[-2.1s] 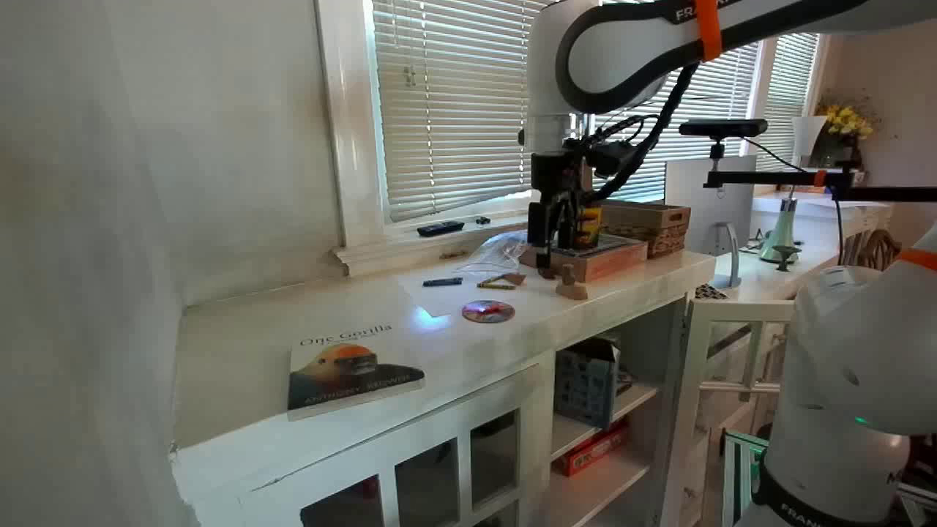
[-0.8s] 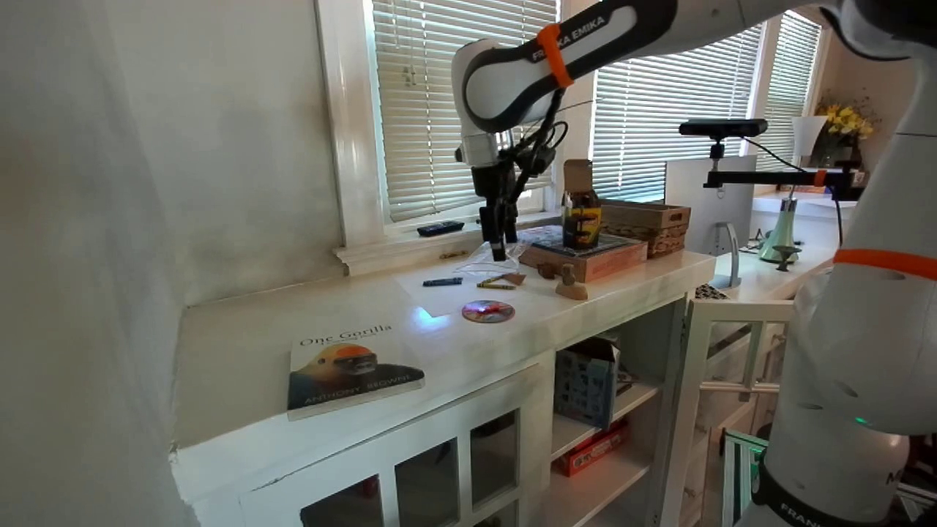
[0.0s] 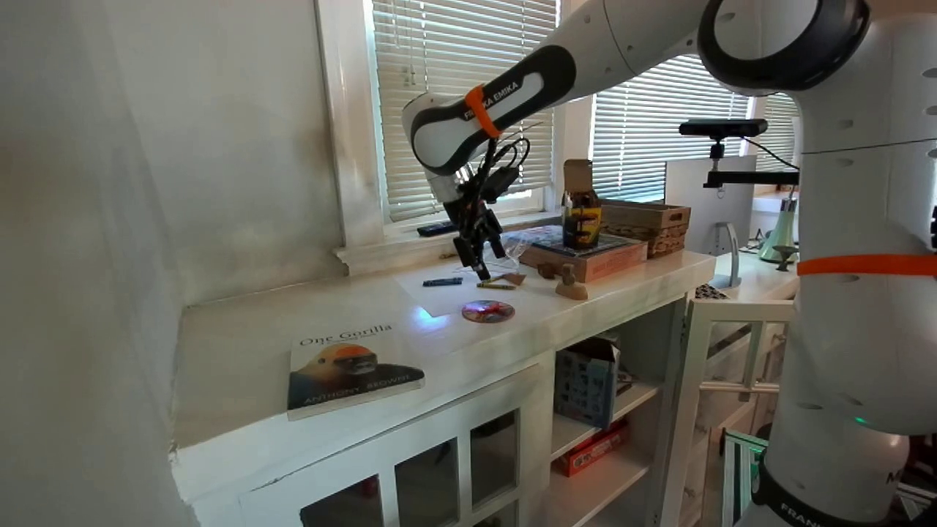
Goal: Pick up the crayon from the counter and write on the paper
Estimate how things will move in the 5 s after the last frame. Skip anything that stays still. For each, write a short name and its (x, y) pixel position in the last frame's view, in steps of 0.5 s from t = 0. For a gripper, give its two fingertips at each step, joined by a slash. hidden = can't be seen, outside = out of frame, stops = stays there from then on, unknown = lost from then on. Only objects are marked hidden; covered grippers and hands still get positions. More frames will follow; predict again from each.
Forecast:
yellow-green crayon: (496, 287) (496, 287) (496, 287) (496, 287) (496, 287) (496, 287) (496, 287) (496, 287) (496, 287) (484, 276) (463, 254)
clear plastic bag: (493, 255) (493, 255) (493, 255) (493, 255) (492, 255) (485, 253) (483, 253) (481, 252) stops
gripper: (502, 257)/(487, 278) (503, 262)/(488, 282) (510, 263)/(496, 282) (514, 268)/(499, 285) (507, 276)/(490, 291) (497, 278)/(480, 293) (493, 282)/(485, 289) (492, 282)/(486, 288) (490, 285)/(488, 286) (477, 271)/(475, 272) (457, 248)/(454, 249)

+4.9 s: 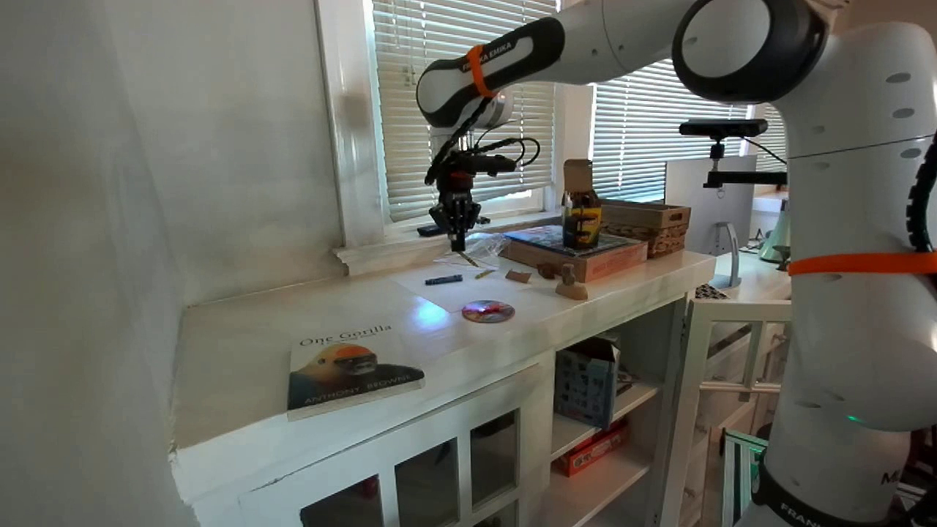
yellow-green crayon: (467, 259) (452, 240) (455, 231) (454, 234) (456, 250) (461, 265) (463, 271) (464, 274) (458, 276) (446, 279) (446, 282)
gripper: (462, 251)/(459, 252) (449, 229)/(445, 229) (456, 221)/(452, 221) (452, 217)/(449, 218) (456, 237)/(453, 237) (459, 251)/(456, 251) (462, 257)/(459, 258) (462, 262)/(459, 263) (457, 263)/(454, 263) (444, 266)/(441, 267) (439, 268)/(436, 269)

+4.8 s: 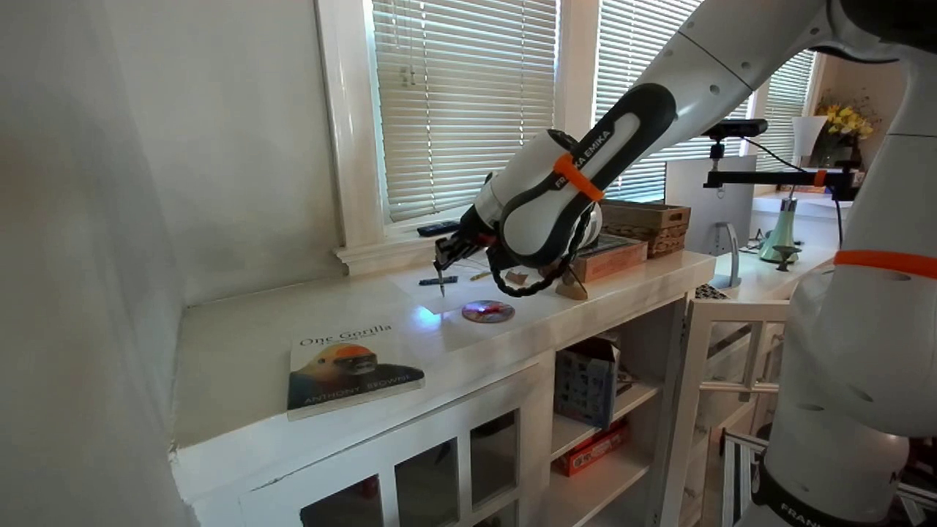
yellow-green crayon: (441, 283) (453, 281) (467, 278) (470, 275) (458, 275) (447, 279) (454, 282) (474, 277) (473, 275) (460, 281) (446, 287)
gripper: (439, 268)/(436, 268) (447, 268)/(444, 268) (466, 264)/(463, 264) (473, 261)/(470, 262) (457, 263)/(454, 263) (442, 267)/(439, 267) (453, 268)/(450, 268) (471, 266)/(468, 266) (472, 265)/(469, 265) (457, 266)/(455, 266) (438, 277)/(435, 278)

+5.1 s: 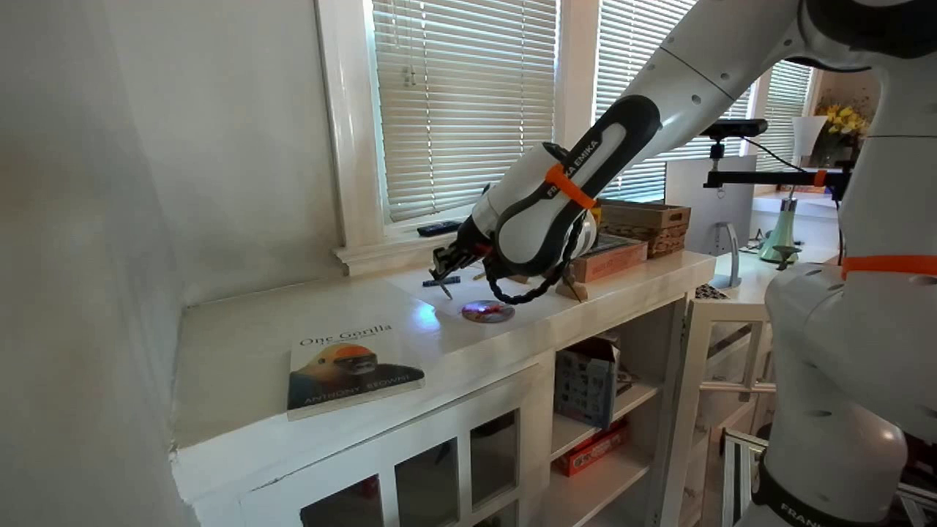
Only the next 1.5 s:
gripper: (437, 277)/(434, 278) (449, 281)/(446, 282) (456, 283)/(449, 285) (487, 255)/(461, 258)

